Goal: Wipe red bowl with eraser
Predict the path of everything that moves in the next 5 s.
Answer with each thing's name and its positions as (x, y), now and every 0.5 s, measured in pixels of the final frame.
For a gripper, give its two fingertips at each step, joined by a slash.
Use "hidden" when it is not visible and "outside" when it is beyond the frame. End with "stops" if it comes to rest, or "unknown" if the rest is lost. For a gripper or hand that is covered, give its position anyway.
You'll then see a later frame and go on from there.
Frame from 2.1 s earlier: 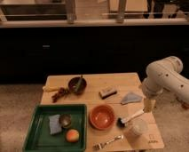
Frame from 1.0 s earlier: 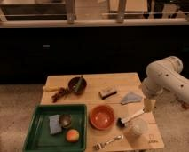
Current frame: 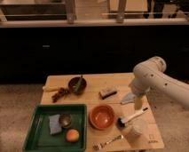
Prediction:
robot's right gripper: (136, 106)/(130, 86) (131, 104)/(124, 85) (127, 101)/(120, 83) (125, 100)/(118, 82) (122, 98)/(116, 81) (121, 96)/(114, 80) (119, 96)/(113, 80) (118, 96)/(112, 81) (117, 96)/(112, 82) (117, 97)/(111, 82) (115, 95)/(112, 85)

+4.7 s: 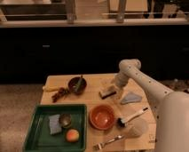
robot's right gripper: (116, 97)/(111, 82) (115, 94)/(112, 86) (114, 90)/(113, 89) (114, 92)/(113, 88) (114, 91)/(113, 89) (114, 91)/(113, 89) (114, 91)/(113, 89) (114, 92)/(113, 89) (114, 92)/(113, 89) (114, 92)/(113, 88) (116, 97)/(112, 84)

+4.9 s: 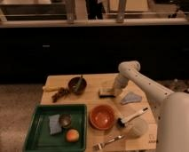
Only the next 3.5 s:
robot's right gripper: (116, 96)/(112, 85) (115, 98)/(111, 83) (113, 98)/(109, 83) (110, 97)/(108, 83) (109, 97)/(108, 85) (109, 93)/(108, 90) (109, 91)/(109, 90) (109, 91)/(109, 90)

